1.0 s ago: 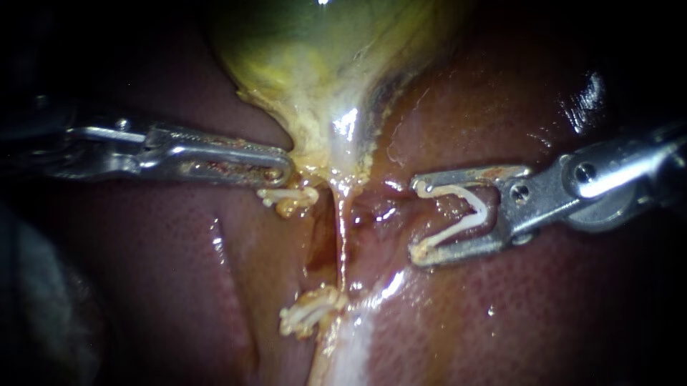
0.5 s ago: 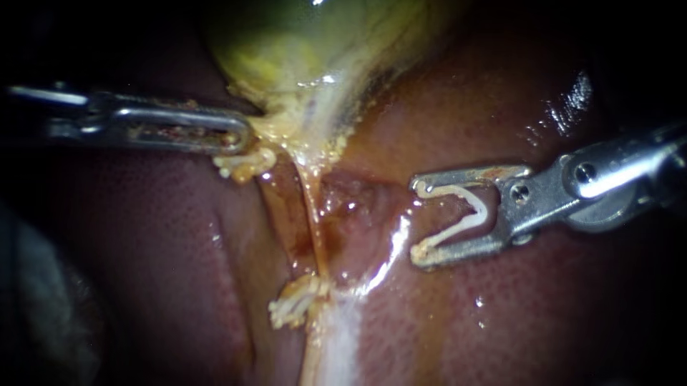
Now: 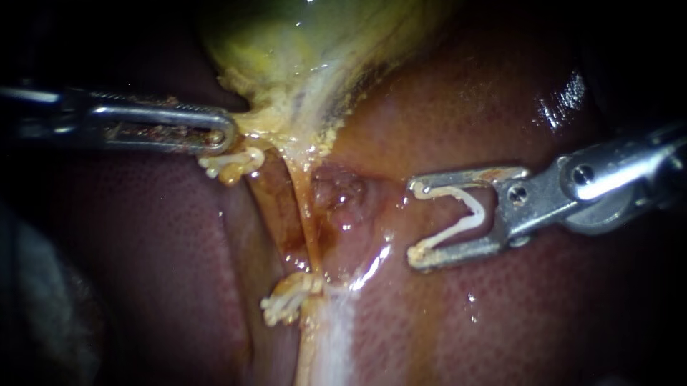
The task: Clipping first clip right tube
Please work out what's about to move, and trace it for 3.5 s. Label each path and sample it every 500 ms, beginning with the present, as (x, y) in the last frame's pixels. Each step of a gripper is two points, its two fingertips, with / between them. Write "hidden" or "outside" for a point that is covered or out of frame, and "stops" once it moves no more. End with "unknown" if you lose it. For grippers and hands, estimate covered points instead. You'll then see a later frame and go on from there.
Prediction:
white surgical clip: (448, 221) (404, 236) (356, 254) (322, 259) (310, 277) (305, 297) (299, 300) (299, 292)
right gripper: (411, 184)/(409, 258) (367, 205)/(360, 277) (325, 226)/(311, 294) (291, 236)/(277, 297) (275, 256)/(267, 314) (266, 276)/(262, 337) (258, 287)/(256, 333) (256, 292)/(254, 316)

